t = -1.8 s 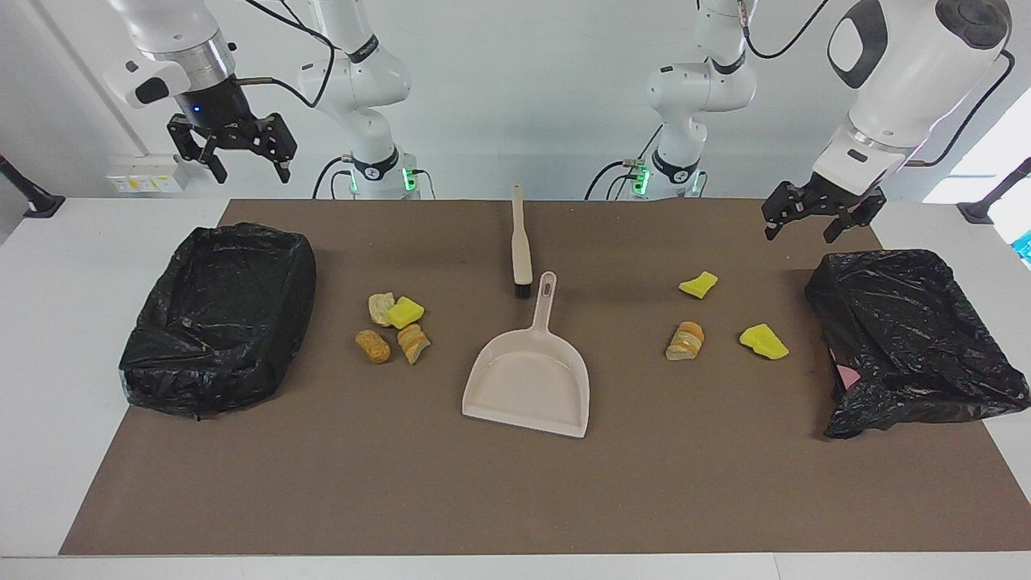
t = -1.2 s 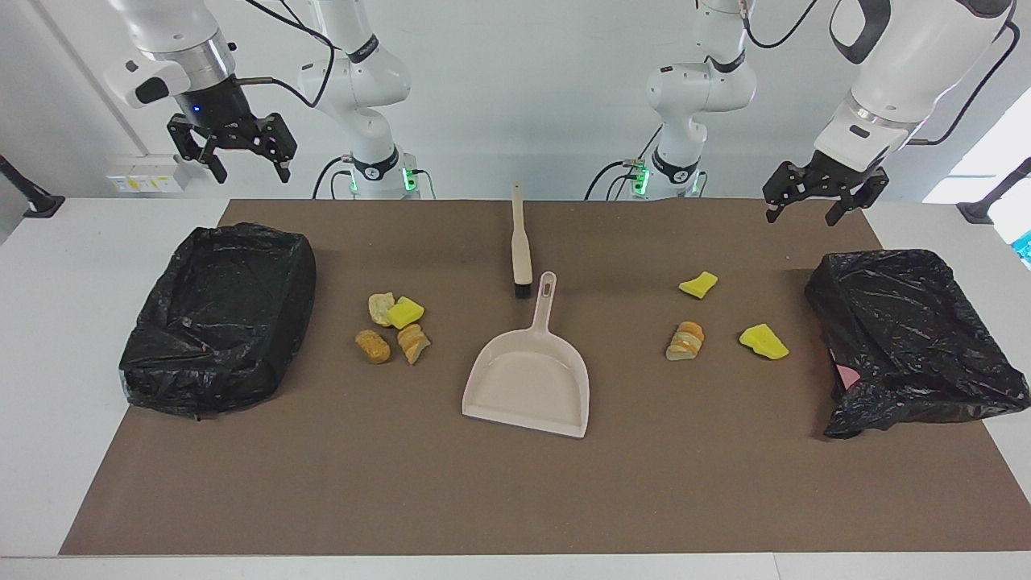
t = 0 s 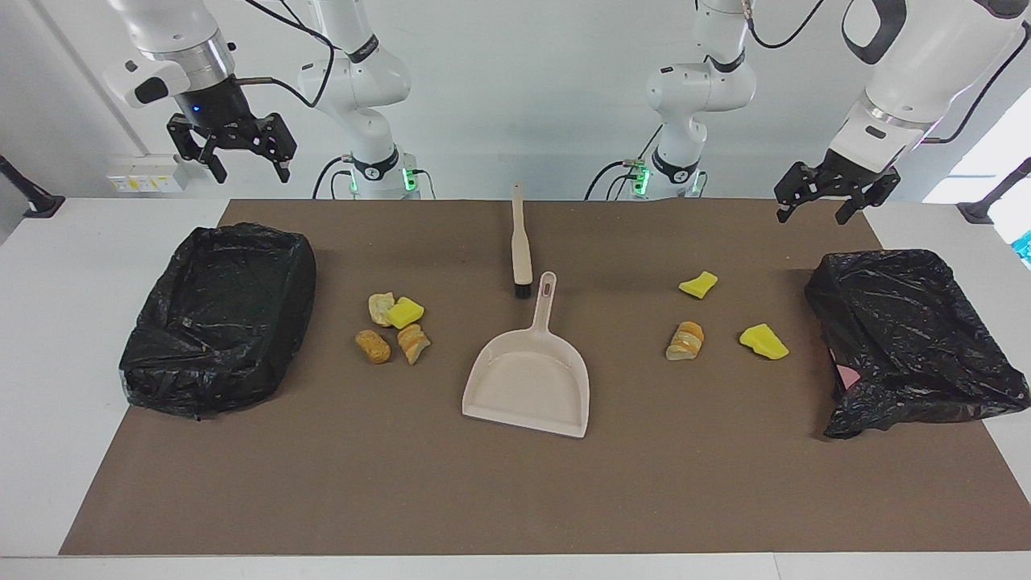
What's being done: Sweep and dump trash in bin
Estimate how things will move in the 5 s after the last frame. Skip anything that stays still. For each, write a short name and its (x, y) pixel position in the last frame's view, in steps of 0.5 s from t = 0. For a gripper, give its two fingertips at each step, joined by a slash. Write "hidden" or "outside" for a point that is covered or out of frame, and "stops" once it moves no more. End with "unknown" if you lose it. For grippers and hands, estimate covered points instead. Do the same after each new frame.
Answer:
beige hand brush: (520, 245) (520, 245) (520, 245) (520, 245) (520, 245) (520, 245) (520, 245) (512, 248) (524, 251) (574, 255) (655, 264)
robot's left gripper: (785, 219)/(840, 220) (786, 219)/(841, 220) (706, 229)/(758, 238) (620, 237)/(664, 251) (532, 223)/(571, 236) (499, 211)/(536, 221) (497, 208)/(532, 217) (509, 216)/(519, 219) (520, 219)/(530, 221) (558, 210)/(569, 210) (636, 225)/(648, 222)
robot's right gripper: (226, 179)/(284, 179) (226, 179)/(284, 179) (226, 180)/(284, 180) (226, 180)/(285, 180) (227, 179)/(285, 179) (226, 178)/(284, 178) (225, 178)/(283, 178) (225, 178)/(282, 178) (224, 178)/(282, 179) (224, 178)/(282, 179) (261, 188)/(318, 188)

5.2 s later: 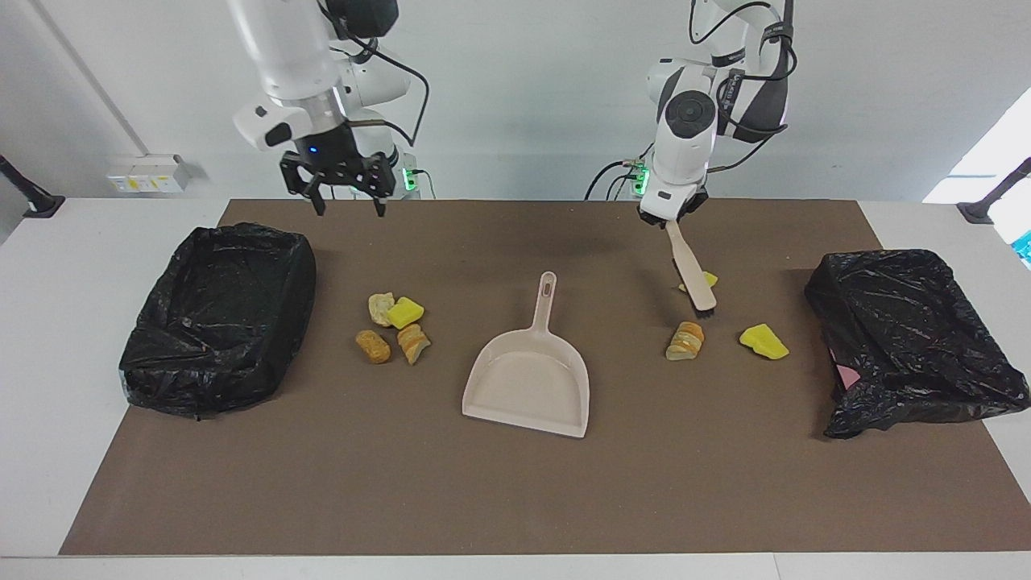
beige hand brush: (689, 267) (755, 284) (765, 307) (721, 315) (673, 297) (678, 264) (707, 248) (716, 244) (705, 269) (682, 295) (638, 293)
beige dustpan: (528, 372) (528, 372) (528, 372) (530, 373) (528, 370) (511, 340) (503, 297) (524, 282) (531, 287) stops
small yellow sponge piece: (698, 285) (698, 285) (698, 285) (698, 285) (698, 285) (698, 285) (698, 285) (695, 286) (685, 290) (662, 299) (612, 294)
yellow and green sponge piece: (764, 340) (764, 340) (753, 343) (708, 341) (647, 322) (638, 304) (659, 308) (659, 308) (659, 308) (645, 310) (604, 304)
striped croissant piece: (685, 340) (685, 340) (685, 340) (666, 335) (626, 323) (608, 314) (609, 314) (609, 314) (609, 314) (605, 314) (574, 310)
robot's left gripper: (660, 226)/(672, 222) (730, 246)/(741, 242) (746, 275)/(758, 273) (709, 279)/(722, 279) (670, 258)/(682, 262) (679, 217)/(691, 219) (685, 208)/(696, 205) (690, 207)/(700, 203) (680, 237)/(690, 233) (660, 262)/(671, 260) (647, 262)/(659, 265)
robot's right gripper: (320, 210)/(376, 212) (486, 301)/(533, 306) (530, 313)/(574, 316) (528, 315)/(564, 319) (535, 320)/(550, 320) (455, 284)/(469, 276) (439, 276)/(445, 264) (469, 265)/(472, 253) (475, 277)/(479, 265) stops

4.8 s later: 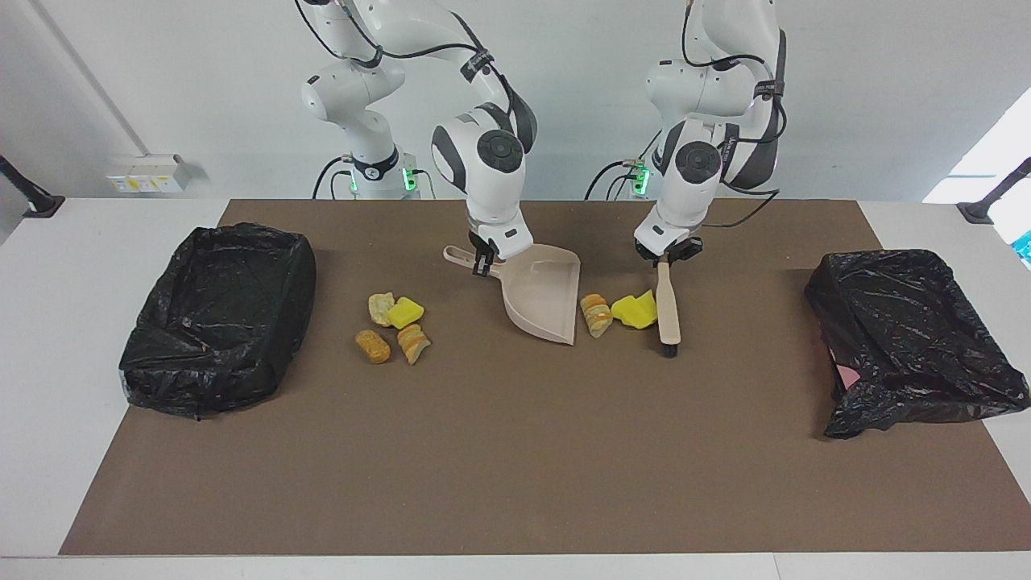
beige hand brush: (667, 303) (606, 282) (579, 270) (611, 270) (637, 263) (590, 251) (555, 242) (538, 239) stops
beige dustpan: (535, 290) (535, 290) (535, 290) (528, 288) (487, 275) (345, 268) (227, 268) (181, 272) (185, 266) (195, 250) (260, 269)
small yellow sponge piece: (644, 304) (576, 283) (536, 269) (529, 265) (493, 251) (362, 244) (253, 244) (234, 253) (256, 263) (253, 269) (251, 272)
yellow and green sponge piece: (631, 313) (574, 295) (540, 288) (533, 291) (493, 280) (351, 271) (236, 270) (229, 279) (267, 284) stops
striped croissant piece: (596, 314) (549, 305) (523, 300) (514, 299) (468, 286) (312, 276) (194, 273) (201, 292) (248, 308) stops
robot's left gripper: (655, 265)/(666, 265) (618, 252)/(629, 255) (575, 232)/(585, 235) (610, 232)/(621, 233) (619, 221)/(630, 220) (572, 213)/(583, 213) (536, 211)/(546, 211) (523, 210)/(533, 210) (515, 210)/(528, 210) (520, 226)/(556, 222) (582, 262)/(622, 261)
robot's right gripper: (483, 276)/(486, 265) (483, 276)/(486, 265) (483, 276)/(486, 264) (481, 275)/(485, 264) (425, 254)/(431, 242) (285, 234)/(296, 221) (132, 227)/(147, 217) (109, 237)/(119, 224) (100, 239)/(108, 225) (71, 172)/(84, 161) (186, 214)/(203, 207)

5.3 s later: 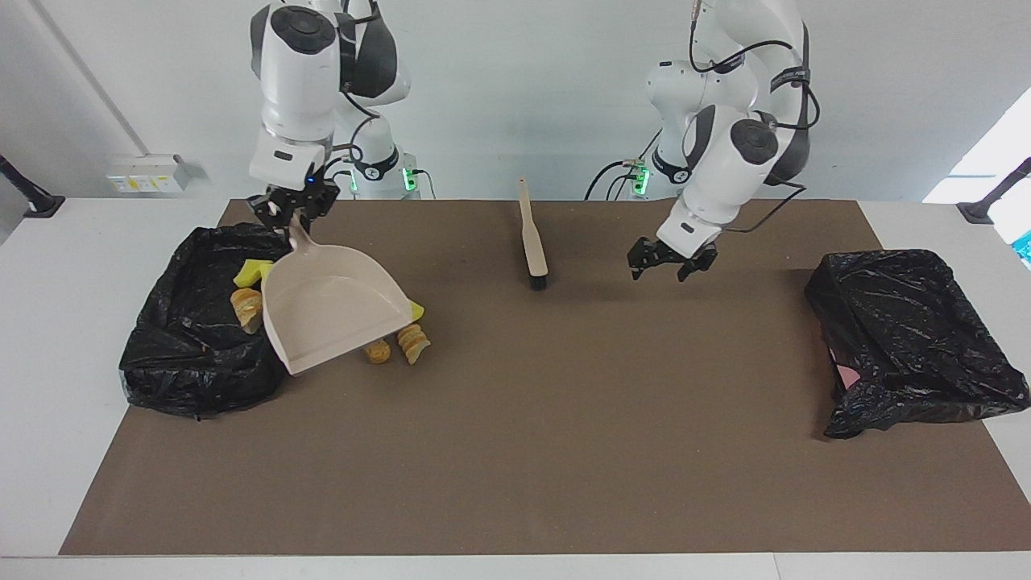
beige dustpan: (329, 300) (445, 340) (547, 398) (549, 402) (543, 397) stops
robot's left gripper: (635, 277)/(676, 278) (721, 276)/(769, 280) (786, 259)/(837, 261) (800, 215)/(853, 215) (797, 206)/(851, 206) (777, 208)/(831, 210) (707, 242)/(760, 251) (638, 291)/(685, 301) (569, 305)/(614, 310) (508, 304)/(551, 305) (513, 325)/(554, 324)
robot's right gripper: (283, 239)/(301, 234) (432, 281)/(449, 279) (536, 335)/(551, 335) (540, 340)/(555, 339) (528, 336)/(546, 335) (505, 285)/(553, 279) (491, 209)/(534, 198) (508, 201)/(544, 189) (508, 206)/(543, 196) (516, 207)/(532, 203) (518, 207)/(528, 205)

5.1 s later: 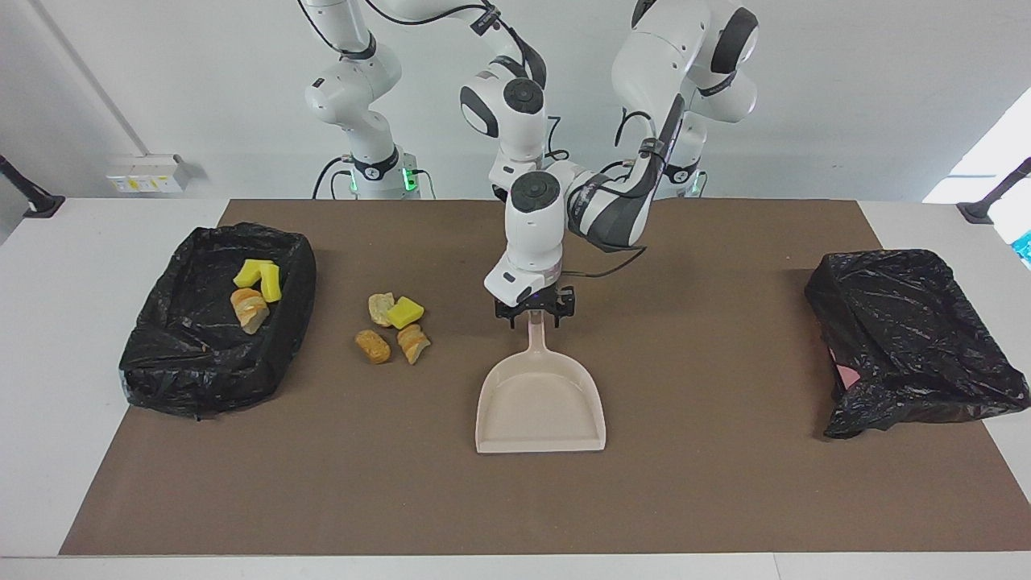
beige hand brush: hidden hidden (451, 228) (370, 256) (343, 293) (365, 297) (416, 292) (476, 276) (457, 285) (446, 310) (470, 305)
beige dustpan: (540, 396) (543, 403) (561, 408) (569, 374) (557, 336) (545, 316) (533, 311) (525, 311) (522, 311) (530, 315) (540, 319)
pale bread piece: (382, 308) (382, 308) (382, 308) (382, 308) (382, 308) (392, 307) (440, 302) (512, 294) (506, 292) (513, 295) (527, 298)
yellow sponge piece: (404, 313) (404, 313) (404, 313) (404, 313) (404, 313) (414, 312) (460, 309) (525, 308) (521, 306) (530, 311) (544, 317)
brown nugget: (372, 345) (372, 345) (372, 345) (372, 345) (374, 344) (391, 342) (439, 337) (486, 336) (488, 329) (486, 329) (501, 328)
golden croissant piece: (412, 342) (412, 342) (412, 342) (412, 342) (412, 342) (422, 342) (461, 342) (501, 352) (501, 350) (509, 355) (526, 358)
robot's left gripper: (514, 326)/(554, 325) (529, 331)/(544, 331) (568, 338)/(584, 341) (606, 306)/(619, 313) (612, 285)/(621, 295) (600, 277)/(606, 288) (593, 276)/(598, 287) (585, 279)/(590, 290) (582, 282)/(587, 293) (585, 284)/(590, 295) (608, 295)/(613, 307)
robot's right gripper: (517, 207)/(527, 204) (492, 192)/(503, 190) (437, 182)/(449, 181) (363, 207)/(376, 208) (329, 246)/(341, 246) (355, 252)/(367, 251) (404, 248)/(415, 246) (469, 236)/(480, 232) (433, 233)/(445, 229) (414, 279)/(426, 275) (475, 264)/(486, 259)

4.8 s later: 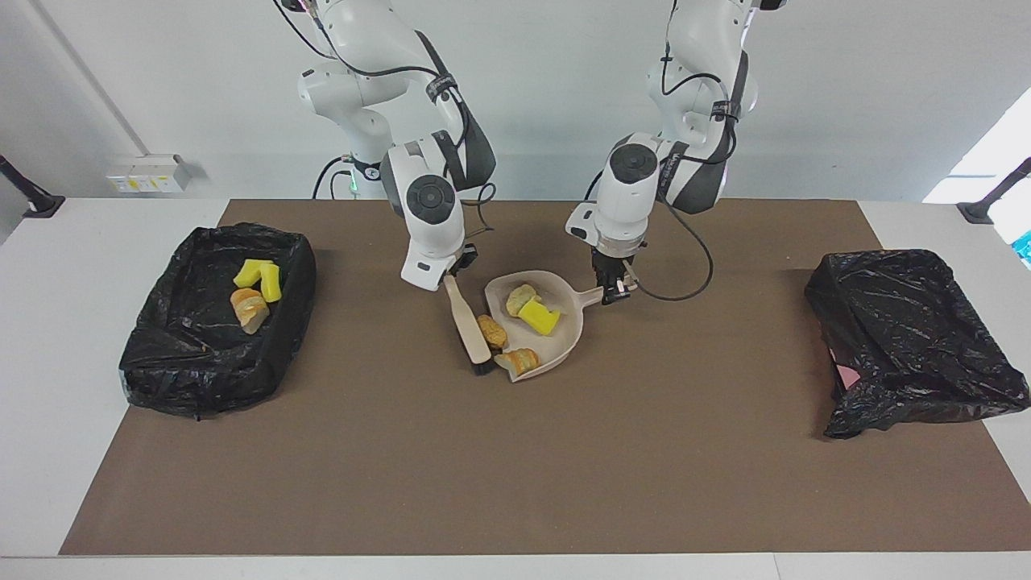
beige hand brush: (466, 321) (476, 287) (467, 242) (458, 214) (498, 234) (509, 238) stops
beige dustpan: (538, 319) (543, 320) (564, 322) (608, 318) (677, 307) (761, 292) (850, 281) (923, 286) (975, 296) (995, 294) (1001, 282)
pale bread piece: (522, 300) (533, 296) (559, 294) (604, 289) (672, 276) (754, 263) (839, 252) (889, 260) (883, 285) (898, 280) (892, 280)
yellow sponge piece: (540, 317) (550, 317) (575, 319) (622, 318) (691, 307) (775, 294) (864, 280) (930, 284) (967, 299) (974, 309) (927, 333)
brown nugget: (491, 332) (513, 324) (547, 320) (596, 318) (665, 307) (748, 294) (836, 283) (891, 293) (886, 324) (872, 335) (872, 335)
golden croissant piece: (517, 361) (536, 354) (565, 353) (611, 355) (678, 344) (762, 329) (853, 316) (919, 320) (942, 346) (942, 377) (941, 379)
robot's left gripper: (601, 292)/(606, 303) (607, 295)/(612, 307) (631, 305)/(636, 318) (682, 302)/(687, 315) (753, 290)/(759, 304) (844, 280)/(850, 294) (941, 256)/(949, 269) (1021, 252)/outside outside outside outside
robot's right gripper: (443, 278)/(454, 274) (493, 247)/(504, 243) (445, 184)/(457, 182) (451, 169)/(463, 168) (495, 192)/(506, 192) (503, 200)/(514, 200) (498, 206)/(516, 206) (488, 209)/(527, 207) (457, 229)/(498, 230) (394, 244)/(439, 249) (273, 218)/(324, 225)

